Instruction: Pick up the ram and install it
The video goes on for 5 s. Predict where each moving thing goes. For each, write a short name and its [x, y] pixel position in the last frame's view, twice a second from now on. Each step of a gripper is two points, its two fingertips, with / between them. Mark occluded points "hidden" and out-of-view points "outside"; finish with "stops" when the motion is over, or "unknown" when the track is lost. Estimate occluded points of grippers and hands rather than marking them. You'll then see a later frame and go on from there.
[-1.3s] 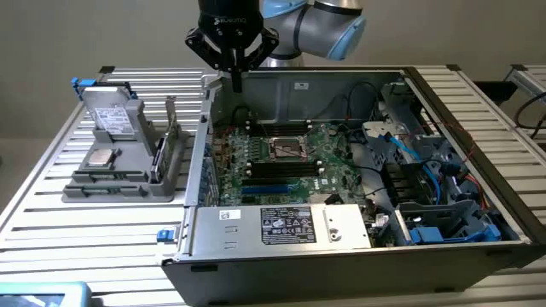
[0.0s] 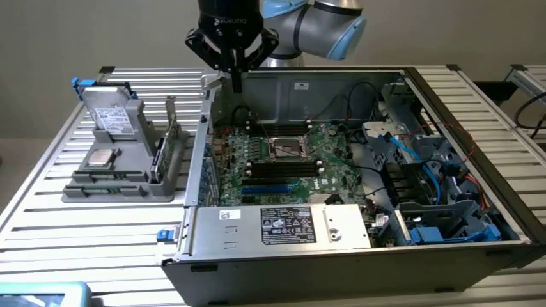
gripper: [239, 90]/[238, 90] [236, 93]/[236, 93] [223, 95]/[223, 95] [209, 96]/[208, 96] [195, 98]/[194, 98] [180, 99]/[180, 99] [166, 102]/[165, 102] [152, 105]/[152, 105] [139, 109]/[138, 109] [125, 113]/[125, 113] [112, 115]/[111, 115]

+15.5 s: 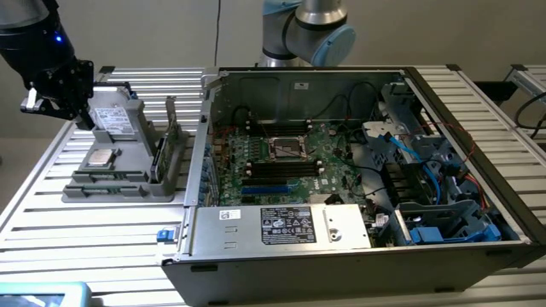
gripper: [87, 128]/[87, 128] [87, 128]/[87, 128] [86, 129]/[86, 129] [86, 129]/[86, 129] [87, 128]/[86, 130] [89, 126]/[84, 136] [91, 129]/[85, 140] [90, 134]/[84, 146] [91, 141]/[84, 153] [92, 147]/[86, 158] [94, 152]/[88, 163]

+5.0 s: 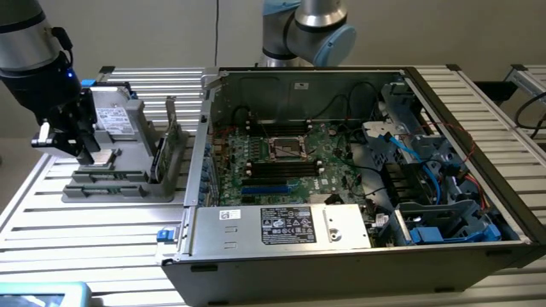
gripper: [94, 152]/[88, 163] [95, 156]/[89, 168] [97, 160]/[92, 172] [99, 164]/[93, 176] [101, 168]/[96, 180] [103, 171]/[98, 183] [106, 174]/[101, 186] [108, 176]/[103, 188] [110, 178]/[105, 189] [111, 180]/[107, 192] [112, 182]/[108, 194]

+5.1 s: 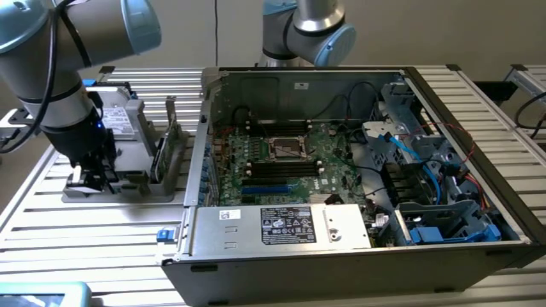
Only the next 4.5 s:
green RAM stick: [104, 190] [104, 190] [104, 190] [104, 189] [101, 185] [98, 181] [95, 177] [91, 169] [87, 160] [83, 152]
gripper: [112, 183]/[108, 194] [112, 183]/[108, 195] [112, 183]/[108, 194] [113, 184]/[109, 195] [112, 187]/[110, 191] [107, 183]/[106, 184] [102, 175]/[101, 177] [97, 167]/[96, 169] [91, 159]/[90, 161] [89, 150]/[89, 151]

